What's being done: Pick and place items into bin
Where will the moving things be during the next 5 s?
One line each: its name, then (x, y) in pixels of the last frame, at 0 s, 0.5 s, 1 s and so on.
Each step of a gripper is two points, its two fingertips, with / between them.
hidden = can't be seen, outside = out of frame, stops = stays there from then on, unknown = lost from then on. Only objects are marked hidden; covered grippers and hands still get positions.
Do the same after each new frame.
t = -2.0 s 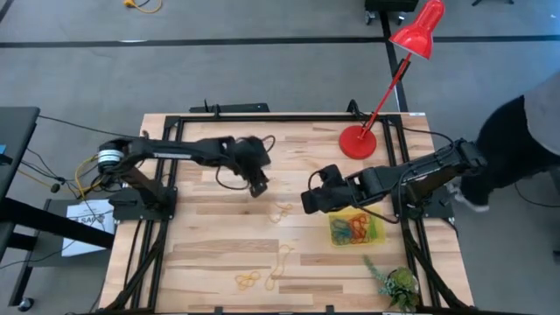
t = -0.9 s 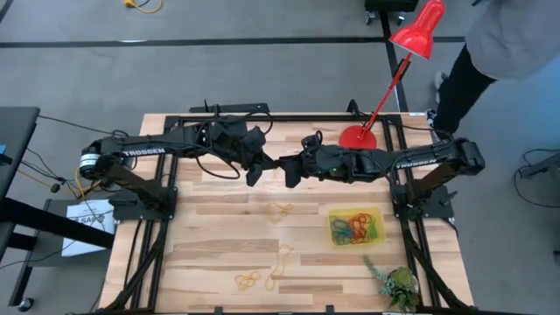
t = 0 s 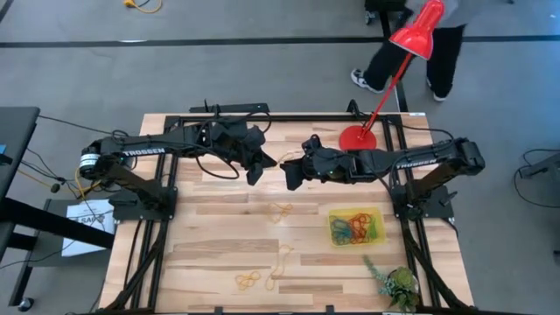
yellow rubber band: (284, 161) (281, 165) (278, 164) (276, 165) (280, 165) (316, 179) hidden hidden hidden hidden (346, 231)
robot's left gripper: (276, 164)/(276, 164) (277, 165)/(277, 165) (275, 162)/(275, 162) (276, 161)/(276, 161) (276, 161)/(276, 161) (274, 155)/(276, 160) (272, 153)/(274, 158) (272, 153)/(274, 158) (269, 156)/(271, 161) (266, 158)/(268, 162) (262, 175)/(264, 180)
robot's right gripper: (280, 165)/(284, 162) (278, 159)/(282, 157) (278, 160)/(282, 158) (278, 160)/(281, 158) (282, 161)/(282, 161) (308, 181)/(308, 181) (363, 213)/(363, 213) (344, 226)/(345, 226) (342, 239)/(346, 237) (339, 235)/(348, 232) (318, 208)/(326, 205)

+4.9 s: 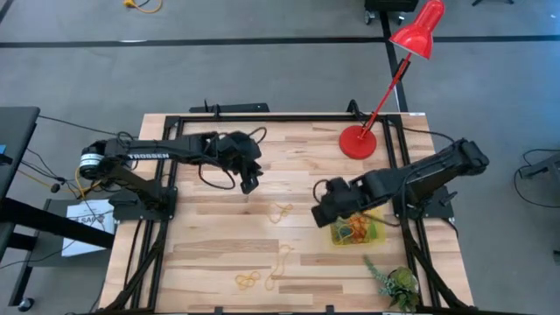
yellow rubber band: (281, 212) (281, 212) (281, 212) (281, 212) (281, 212) (276, 197) (269, 180) (267, 178) (270, 180) stops
robot's left gripper: (260, 169)/(262, 174) (270, 191)/(270, 197) (281, 204)/(280, 209) (282, 205)/(282, 210) (280, 211)/(280, 212) (281, 195)/(281, 195) (272, 167)/(272, 167) stops
robot's right gripper: (325, 218)/(334, 215) (302, 193)/(309, 190) (299, 185)/(305, 183) (285, 163)/(290, 161) (284, 164)/(289, 161) (285, 170)/(290, 167) (280, 175)/(284, 169) (278, 170)/(281, 163) (275, 173)/(277, 168) (276, 172)/(276, 171) (276, 171)/(278, 167)

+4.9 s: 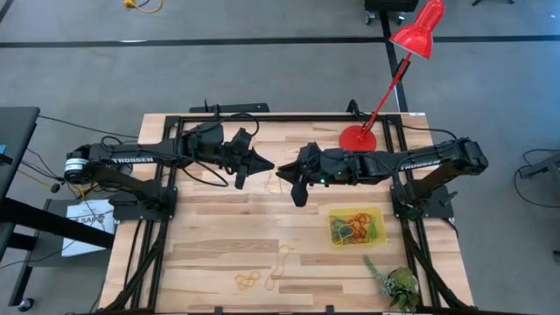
yellow rubber band: (274, 180) (273, 174) (276, 177) (289, 186) (336, 216) (348, 229) stops
robot's left gripper: (274, 166)/(274, 166) (275, 164)/(275, 164) (275, 160)/(275, 160) (273, 159)/(274, 164) (271, 156)/(273, 161) (271, 155)/(273, 159) (259, 183)/(260, 188) (246, 217)/(246, 222) (237, 247)/(237, 253) (244, 281)/(245, 287) (244, 274)/(245, 281)
robot's right gripper: (276, 173)/(278, 169) (277, 170)/(278, 167) (277, 169)/(277, 169) (293, 172)/(294, 171) (346, 221)/(346, 221) (353, 223)/(354, 223) (334, 219)/(340, 217) (299, 201)/(303, 197) (285, 185)/(287, 180) (287, 195)/(288, 189) (287, 195)/(289, 189)

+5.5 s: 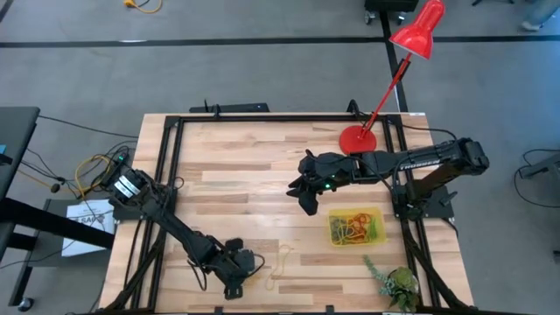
yellow rubber band: (248, 279) (258, 225) (273, 195) (277, 192) (276, 192) (276, 194) (275, 198) (275, 197) (274, 196) (275, 195) (281, 197)
robot's left gripper: (248, 271)/(248, 271) (260, 214)/(260, 214) (282, 189)/(282, 189) (277, 185)/(277, 185) (272, 187)/(272, 187) (273, 191)/(273, 191) (273, 196)/(273, 196) (274, 195)/(274, 195) (274, 193)/(274, 193) (277, 182)/(277, 182) (277, 184)/(277, 184)
robot's right gripper: (287, 193)/(289, 187) (287, 195)/(289, 188) (274, 198)/(275, 191) (274, 199)/(275, 194) (278, 200)/(279, 195) (278, 199)/(279, 195) stops

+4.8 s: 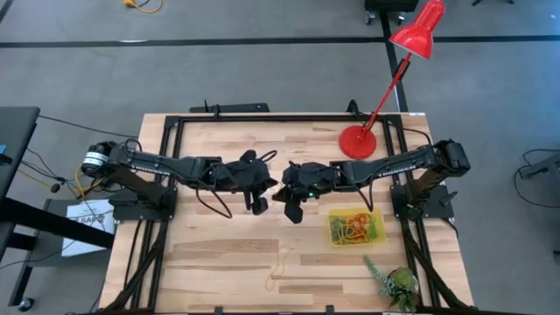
yellow rubber band: (275, 194) (291, 202) hidden hidden hidden (343, 234) stops
yellow rubber band: (279, 267) (279, 267) (279, 267) (279, 267) (279, 267) (279, 267) (279, 267) (279, 267) (279, 267) (278, 266) (271, 237)
robot's left gripper: (277, 183)/(277, 183) (277, 186)/(278, 191) (277, 183)/(279, 189) (279, 182)/(281, 188) (279, 184)/(281, 190) (269, 203)/(270, 209) (278, 232)/(279, 237) (283, 234)/(282, 240) (285, 242)/(284, 248) (280, 245)/(280, 245) (278, 221)/(278, 221)
robot's right gripper: (272, 198)/(272, 198) (290, 200)/(290, 200) (356, 218)/(356, 218) (357, 236)/(357, 236) (348, 235)/(349, 234) (341, 234)/(347, 227) (330, 231)/(336, 222) (314, 206)/(319, 198) (309, 200)/(314, 192) (310, 200)/(314, 192) (317, 203)/(321, 194)

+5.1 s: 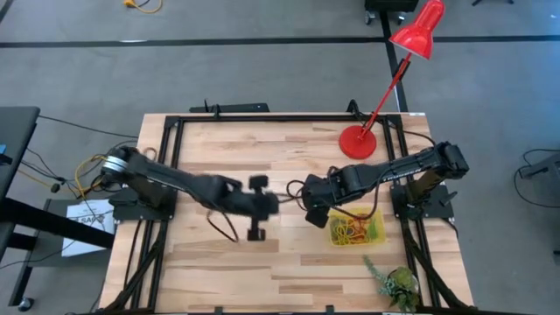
yellow rubber band: (269, 229) (260, 192) (259, 183) (260, 182) (268, 184) (296, 187) hidden hidden hidden (352, 234) (352, 234)
robot's left gripper: (275, 211)/(275, 211) (261, 176)/(261, 176) (261, 173)/(261, 173) (261, 169)/(261, 169) (266, 174)/(266, 174) (270, 174)/(272, 182) (269, 161)/(272, 168) (267, 154)/(271, 162) (270, 146)/(274, 154) (271, 124)/(275, 132) (251, 108)/(255, 117)
robot's right gripper: (315, 203)/(320, 194) (265, 195)/(267, 186) (260, 182)/(262, 174) (262, 177)/(262, 176) (273, 179)/(273, 179) (287, 186)/(287, 186) (354, 214)/(354, 213) (354, 236)/(354, 235) (345, 235)/(348, 232) (341, 245)/(351, 240) (328, 236)/(335, 228)

